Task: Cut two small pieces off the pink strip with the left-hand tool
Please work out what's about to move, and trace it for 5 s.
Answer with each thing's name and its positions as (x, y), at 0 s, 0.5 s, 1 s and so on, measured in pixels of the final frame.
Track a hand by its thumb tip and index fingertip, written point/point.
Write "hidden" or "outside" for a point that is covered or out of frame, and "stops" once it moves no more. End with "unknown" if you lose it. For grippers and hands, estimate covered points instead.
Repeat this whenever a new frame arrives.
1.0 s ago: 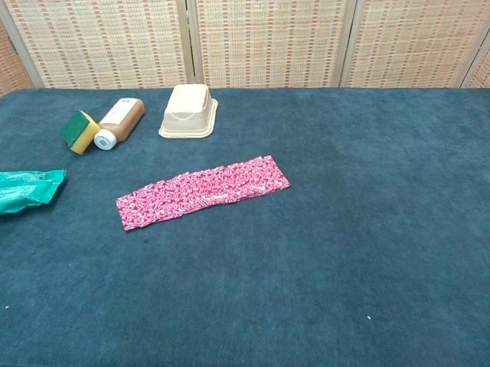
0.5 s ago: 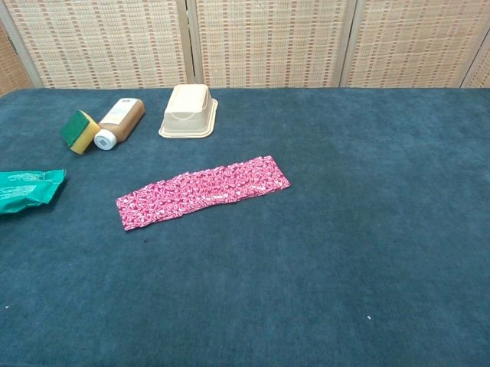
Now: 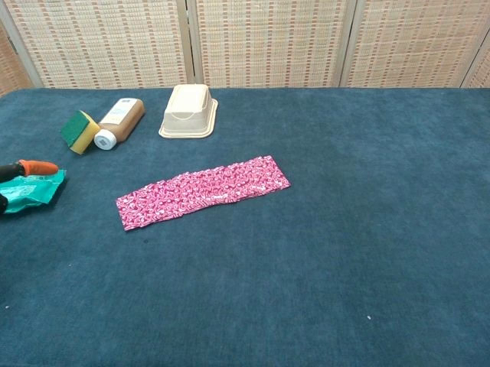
pink patterned card: (137, 209) (137, 209) (138, 209) (120, 214) (110, 219) (110, 218) (95, 224) (44, 258) (28, 274) stops
left robot hand: (2, 210)/(57, 169) (51, 245)/(123, 196) (77, 256)/(143, 209) (58, 268)/(129, 218) (11, 282)/(96, 224) (27, 267)/(107, 208) (28, 278)/(99, 231) (6, 276)/(64, 248) (44, 258)/(120, 200) (95, 248)/(156, 205) (100, 246)/(160, 204)

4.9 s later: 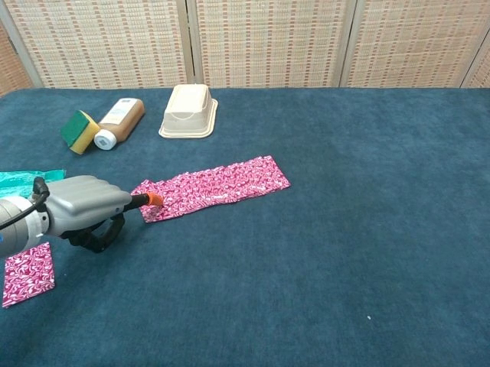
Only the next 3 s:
pink patterned card: (152, 198) (138, 200) (124, 207) (123, 207) (113, 210) (87, 229) (83, 231)
left robot hand: (102, 245)/(162, 204) (83, 252)/(148, 206) (48, 268)/(123, 216) (56, 261)/(130, 206) (56, 270)/(126, 220) (21, 274)/(101, 223) (18, 234)/(103, 162)

